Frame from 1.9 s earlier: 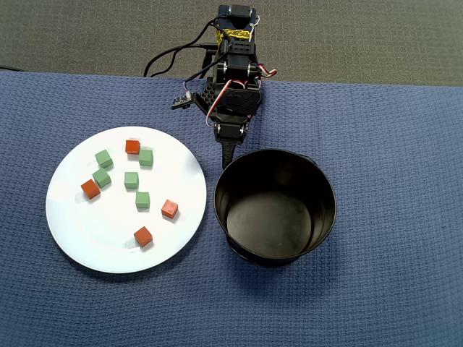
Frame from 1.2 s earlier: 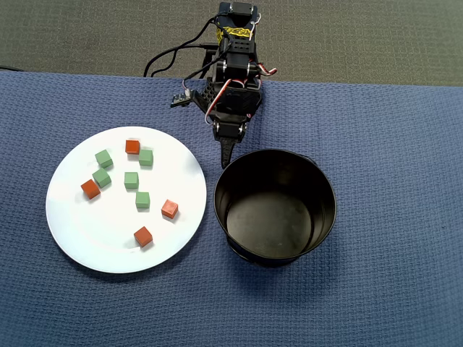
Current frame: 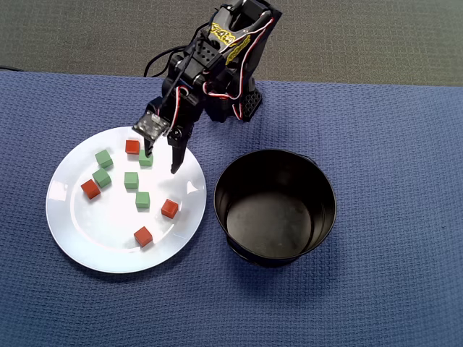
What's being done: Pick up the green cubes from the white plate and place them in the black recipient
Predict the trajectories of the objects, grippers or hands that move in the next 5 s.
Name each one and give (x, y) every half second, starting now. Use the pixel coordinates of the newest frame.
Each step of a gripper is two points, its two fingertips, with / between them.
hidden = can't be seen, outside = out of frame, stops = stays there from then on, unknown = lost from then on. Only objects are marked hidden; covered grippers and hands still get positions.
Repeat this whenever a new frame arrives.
green cube: (146, 158) (146, 158) (146, 158) (145, 158) (145, 158) (142, 155) (144, 153) (199, 184) (255, 215) (261, 214) (264, 214)
gripper: (148, 162)/(163, 170) (141, 158)/(159, 164) (135, 159)/(153, 164) (136, 159)/(154, 164) (132, 163)/(139, 165) (133, 162)/(135, 163) (130, 160)/(132, 161) (193, 159)/(195, 161) (248, 191)/(260, 204) (167, 171)/(178, 186) (144, 164)/(141, 179)

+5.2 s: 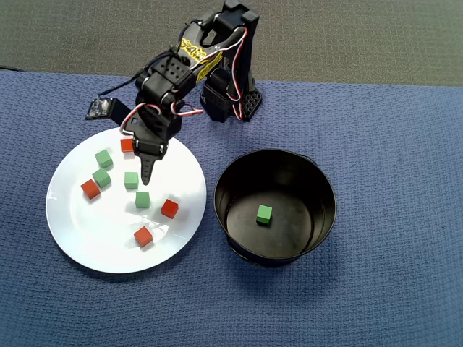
green cube: (131, 180) (131, 180) (131, 180) (131, 180) (130, 179) (148, 170) (203, 159) (276, 202) (299, 239) stops
gripper: (152, 162)/(148, 177) (136, 165)/(132, 179) (132, 170)/(130, 182) (134, 173)/(132, 184) (134, 175)/(134, 180) (131, 169)/(131, 172) (212, 155)/(212, 157) (260, 175)/(275, 198) (142, 172)/(142, 175) (141, 183)/(141, 205) (141, 190)/(144, 209)

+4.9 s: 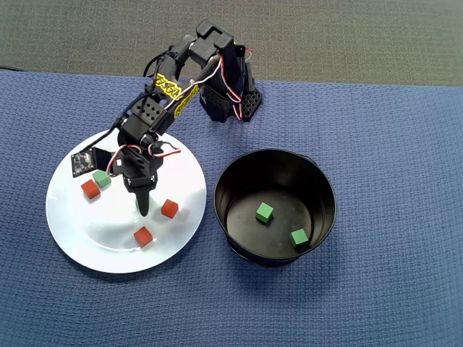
green cube: (143, 200) (143, 200) (140, 196) (171, 164) (258, 183) (293, 200) stops
gripper: (140, 188)/(144, 208) (141, 192)/(143, 205) (139, 193)/(139, 196) (165, 163)/(165, 165) (260, 178)/(265, 186) (186, 167)/(203, 185) (118, 164)/(134, 180) (98, 167)/(115, 182) (88, 168)/(104, 182) (88, 173)/(100, 186) (93, 181)/(103, 192)

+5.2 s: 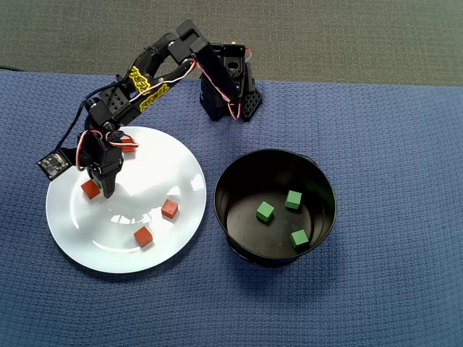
green cube: (101, 178) (102, 178) (106, 177) (165, 174) (248, 192) (292, 212) stops
gripper: (94, 182)/(102, 192) (99, 181)/(104, 187) (101, 180)/(102, 182) (140, 171)/(141, 173) (257, 182)/(264, 189) (180, 173)/(197, 191) (114, 142)/(129, 159) (99, 141)/(111, 156) (97, 151)/(106, 165) (93, 156)/(101, 168) (99, 156)/(100, 158)

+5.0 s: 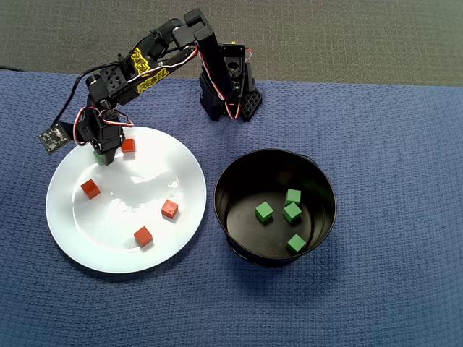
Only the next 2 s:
green cube: (101, 156) (120, 161) (191, 175) (260, 207) (272, 246)
gripper: (99, 156)/(100, 158) (99, 160)/(100, 162) (198, 171)/(198, 173) (265, 188)/(276, 203) (224, 154)/(224, 154)

